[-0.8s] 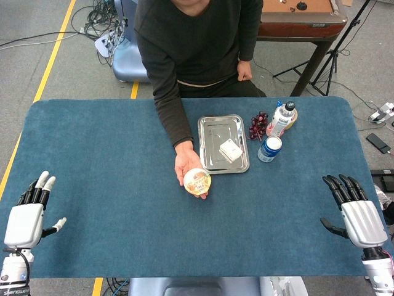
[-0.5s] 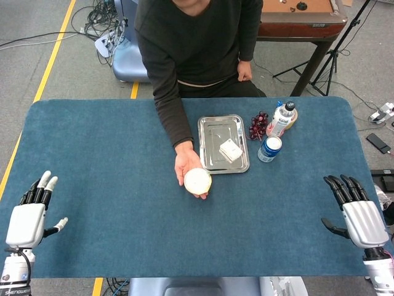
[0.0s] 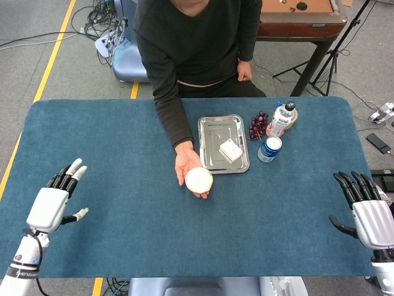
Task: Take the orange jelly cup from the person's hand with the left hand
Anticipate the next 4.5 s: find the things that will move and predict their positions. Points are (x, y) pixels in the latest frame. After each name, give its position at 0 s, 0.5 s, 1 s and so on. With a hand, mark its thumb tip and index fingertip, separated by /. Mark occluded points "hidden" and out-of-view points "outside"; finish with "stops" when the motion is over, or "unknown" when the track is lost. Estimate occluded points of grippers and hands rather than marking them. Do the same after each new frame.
orange jelly cup: (199, 180) (199, 180) (200, 180) (201, 181) (202, 181) (204, 181) (198, 177) (165, 167) (146, 166) (144, 171)
left robot hand: (87, 210)/(85, 167) (135, 197)/(153, 159) (159, 197)/(184, 165) (180, 197)/(210, 170) (189, 197)/(219, 171) (198, 196)/(221, 175) (194, 190)/(212, 169) (165, 181)/(178, 158) (147, 180)/(158, 159) (145, 183)/(157, 155)
right robot hand: (330, 216)/(335, 175) (331, 217)/(335, 175) (331, 217)/(336, 175) (332, 217)/(337, 175) (335, 218)/(340, 176) (338, 218)/(345, 176) (338, 219)/(345, 177) (334, 217)/(340, 175) stops

